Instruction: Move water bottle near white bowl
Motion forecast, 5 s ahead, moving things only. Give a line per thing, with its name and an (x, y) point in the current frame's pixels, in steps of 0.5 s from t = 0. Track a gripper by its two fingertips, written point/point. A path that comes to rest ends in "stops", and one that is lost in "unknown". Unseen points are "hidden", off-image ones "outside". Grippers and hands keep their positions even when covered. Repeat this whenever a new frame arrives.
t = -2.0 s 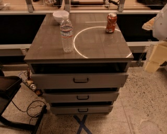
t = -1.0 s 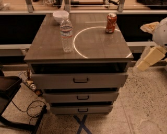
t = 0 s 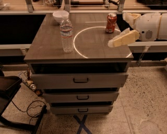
robot gripper: (110, 44)/(124, 16) (102, 43)/(117, 15) (93, 43)/(107, 17) (82, 43)/(95, 21) (75, 43)/(87, 23) (70, 40)/(83, 21) (66, 39)/(78, 19) (60, 35)/(68, 21) (58, 32)/(64, 22) (58, 30)/(63, 23) (57, 30)/(63, 22)

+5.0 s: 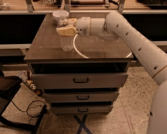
clear plastic water bottle: (65, 33) (71, 22) (74, 13) (78, 5) (78, 2) (77, 2) (77, 3) (77, 3) (77, 4) (78, 6) (76, 7)
robot gripper: (57, 30)/(63, 22) (63, 16)/(68, 9) (67, 7)/(73, 3) (70, 2)/(77, 1) (71, 0)/(78, 0) (70, 0)/(77, 0) (70, 0)/(77, 0) (70, 0)/(77, 0) (70, 0)/(77, 0) (71, 0)/(78, 0) (69, 1)/(77, 0)

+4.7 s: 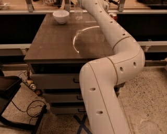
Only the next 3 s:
clear plastic water bottle: (78, 6) (75, 8) (74, 11) (74, 13) stops
robot gripper: (71, 0)/(79, 0) (68, 1)/(76, 0) (68, 4)/(75, 2) (68, 7)/(76, 4) (68, 7)/(76, 4) (68, 7)/(76, 4) (67, 8)/(77, 4)

